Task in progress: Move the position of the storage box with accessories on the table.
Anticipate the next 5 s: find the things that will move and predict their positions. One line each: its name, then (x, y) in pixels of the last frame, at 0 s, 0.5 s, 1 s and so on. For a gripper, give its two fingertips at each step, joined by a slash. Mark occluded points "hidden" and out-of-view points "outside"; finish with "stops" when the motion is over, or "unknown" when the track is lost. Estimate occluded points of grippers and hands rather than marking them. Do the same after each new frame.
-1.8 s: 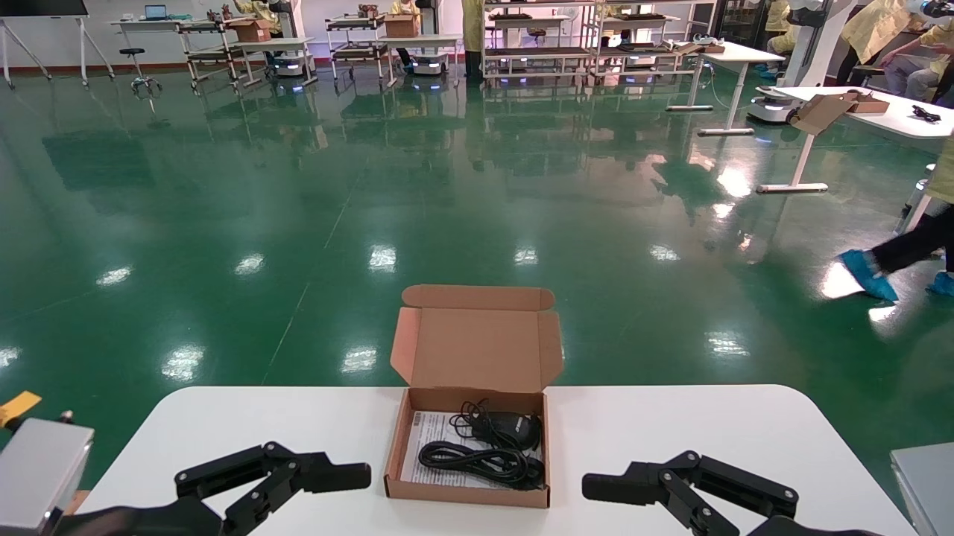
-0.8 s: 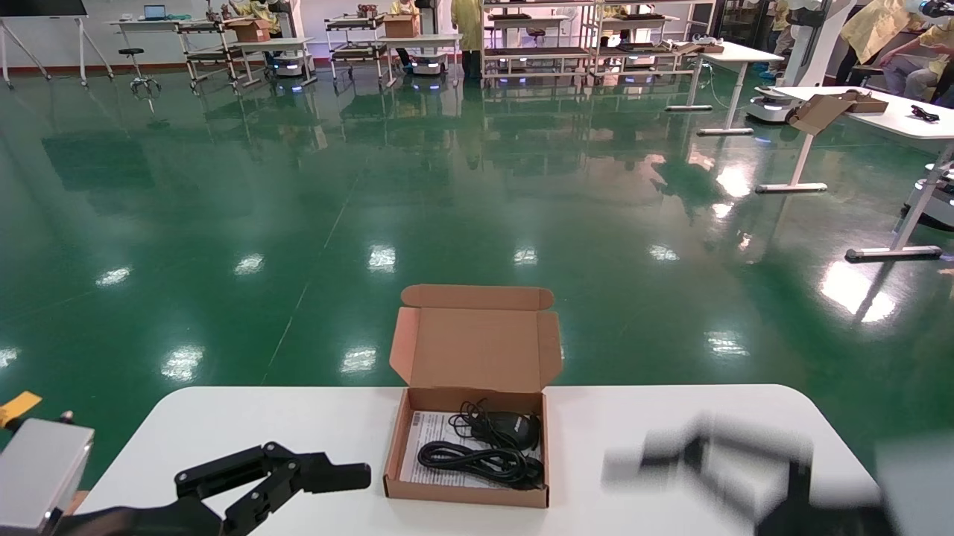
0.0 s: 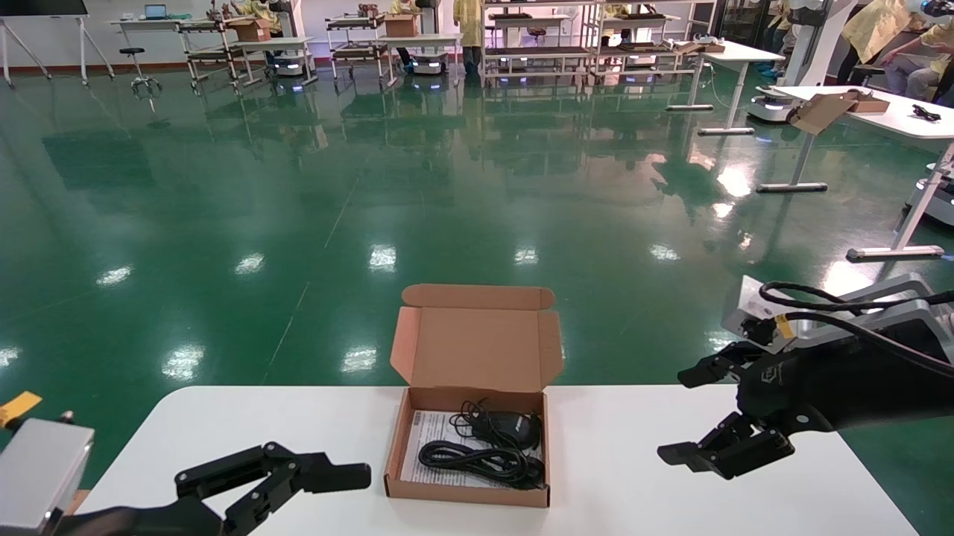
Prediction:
robot's right gripper: (675, 453)/(690, 397) (623, 387)/(661, 373) (588, 398)/(633, 397) (543, 426)/(589, 428) (526, 407)/(570, 414) (541, 430)/(587, 432) (543, 449)/(589, 449) (538, 455)/(585, 455) (539, 459)/(586, 457) (543, 459)/(582, 457) (554, 460)/(575, 460)

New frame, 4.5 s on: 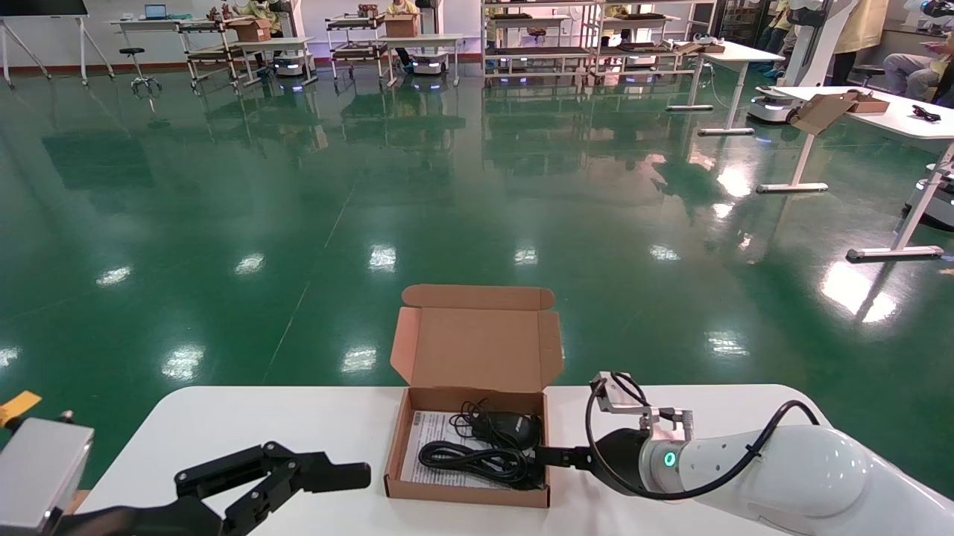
open cardboard box with accessories: (474, 398) (483, 401) (492, 405) (515, 392) (603, 322) (717, 311) (790, 360) (804, 413) (787, 412) (772, 393) (767, 391)
robot's right gripper: (543, 459)/(582, 457) (554, 460)/(575, 460) (572, 460)/(578, 460) (608, 427)/(611, 427) (711, 361)/(713, 360) (835, 359)/(838, 358) (926, 418)/(930, 418) (948, 486)/(952, 486) (920, 468)/(924, 468) (887, 456)/(890, 456) (883, 463)/(887, 463)

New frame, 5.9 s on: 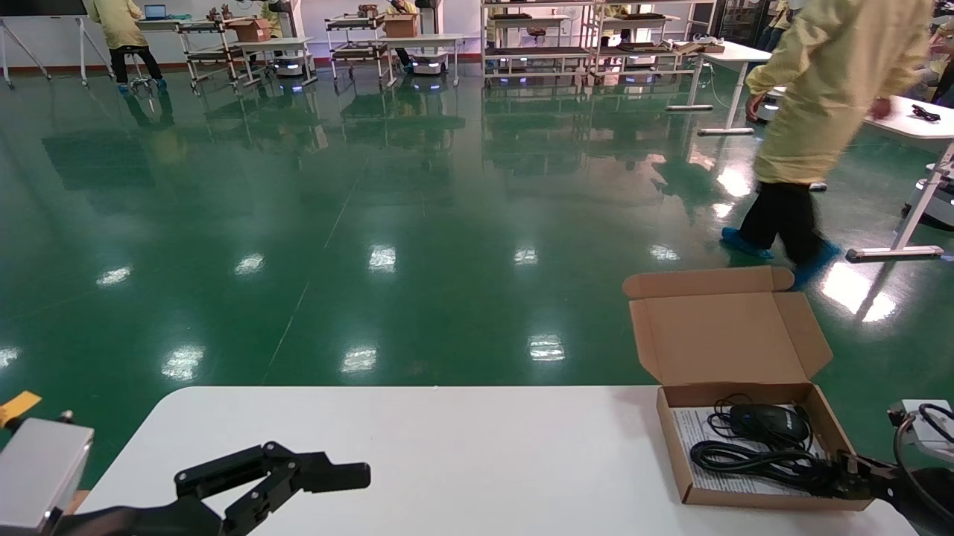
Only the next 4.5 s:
open cardboard box with accessories: (744, 389) (755, 398) (766, 408) (775, 416) stops
robot's right gripper: (848, 456)/(851, 456) (874, 470)/(878, 470) (884, 473)/(888, 473) (879, 456)/(893, 455) (836, 393)/(876, 393) (757, 331)/(804, 335) (702, 300)/(742, 308) (684, 305)/(721, 308) (650, 329)/(683, 315) (623, 391)/(648, 348)

